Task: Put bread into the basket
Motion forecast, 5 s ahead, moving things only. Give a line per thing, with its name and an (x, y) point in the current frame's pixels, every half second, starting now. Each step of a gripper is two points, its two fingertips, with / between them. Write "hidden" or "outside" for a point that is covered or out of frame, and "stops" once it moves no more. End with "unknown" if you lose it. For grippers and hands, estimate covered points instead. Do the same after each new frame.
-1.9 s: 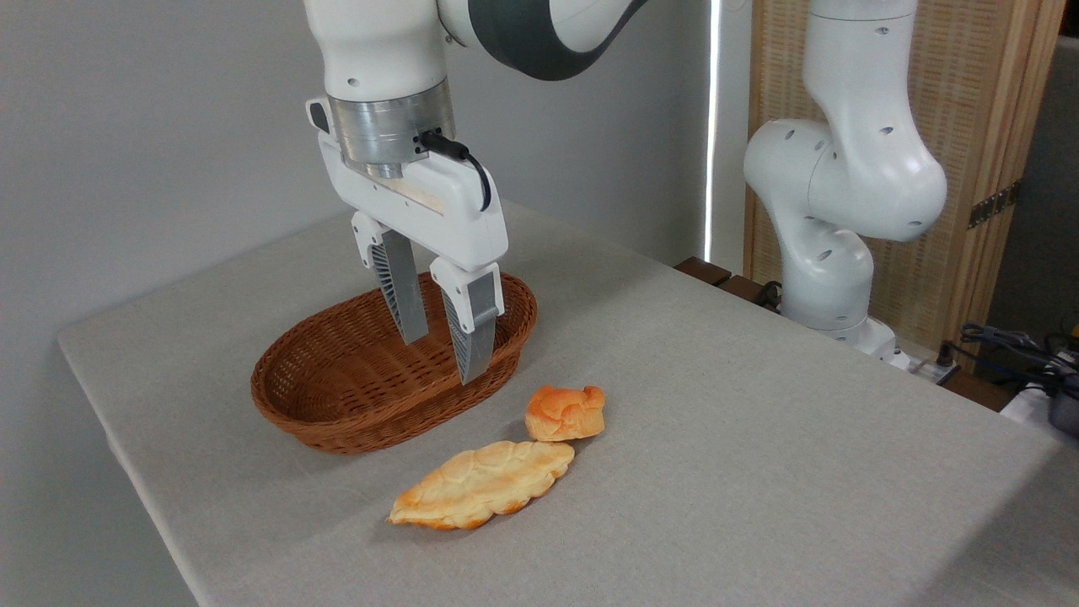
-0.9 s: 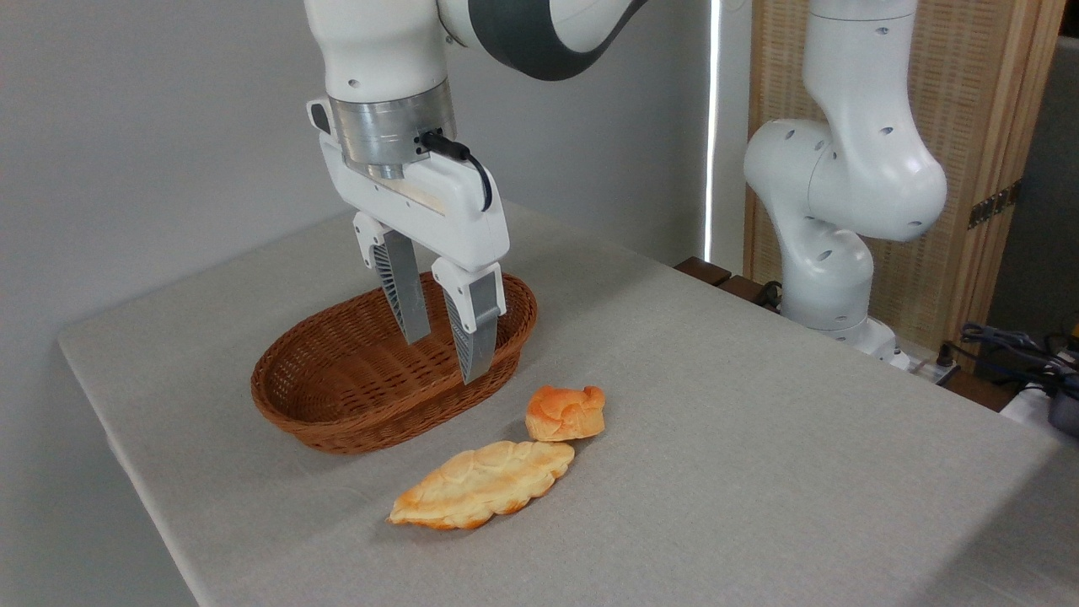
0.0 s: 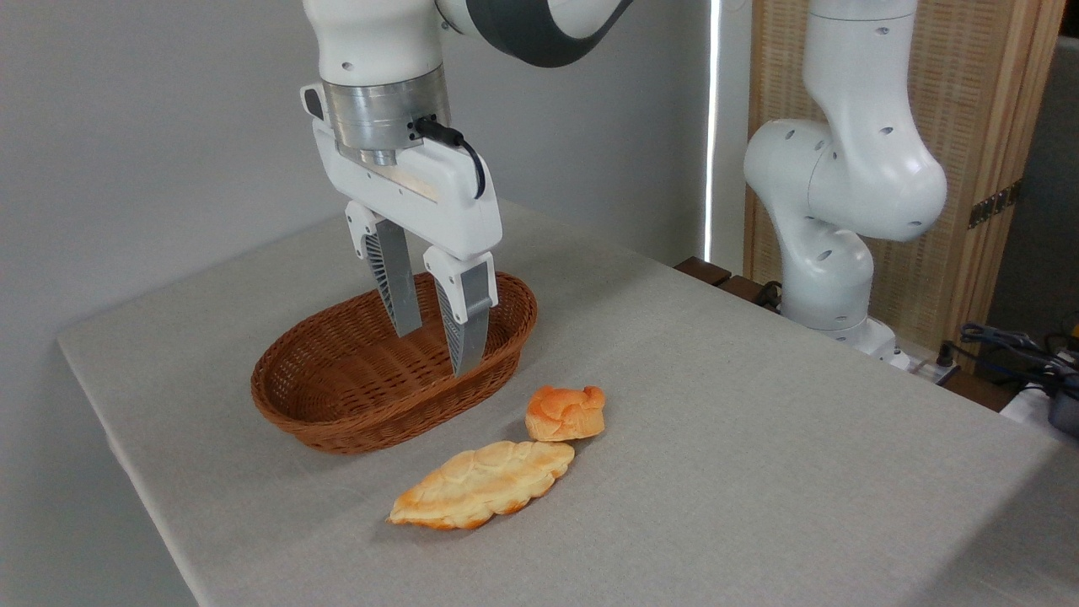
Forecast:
robot gripper: (408, 332)/(465, 371) (408, 333)/(465, 372) (408, 334)/(465, 373) (408, 335)/(464, 374) (408, 336)/(464, 375) (409, 337)/(465, 375) (411, 337)/(466, 376) (420, 338)/(476, 377) (437, 343)/(492, 381) (479, 358)/(530, 397) (510, 370)/(555, 412)

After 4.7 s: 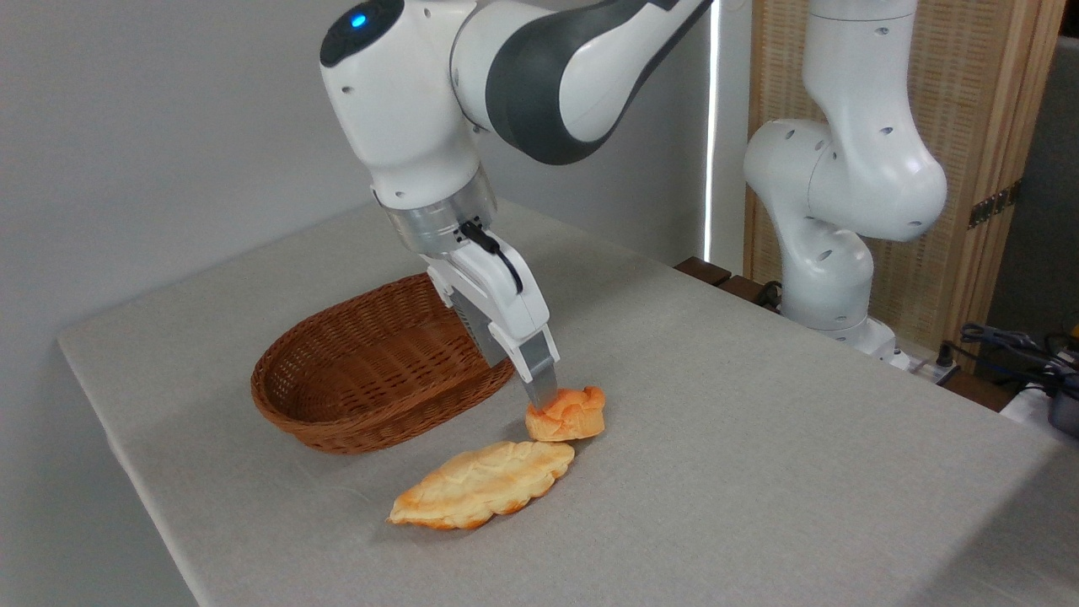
small orange bread roll: (565, 413) (565, 413) (565, 413) (563, 415) (561, 413) (555, 396) (520, 360) (448, 332) (406, 372) (401, 383) (401, 383)
robot gripper: (496, 363)/(545, 403) (519, 374)/(561, 418) (541, 398)/(573, 445) (546, 411)/(570, 454) (551, 422)/(563, 445) (543, 401)/(553, 425) (508, 365)/(516, 387) (436, 333)/(440, 354) (405, 328)/(408, 362) (377, 322)/(405, 365) (387, 342)/(436, 386)

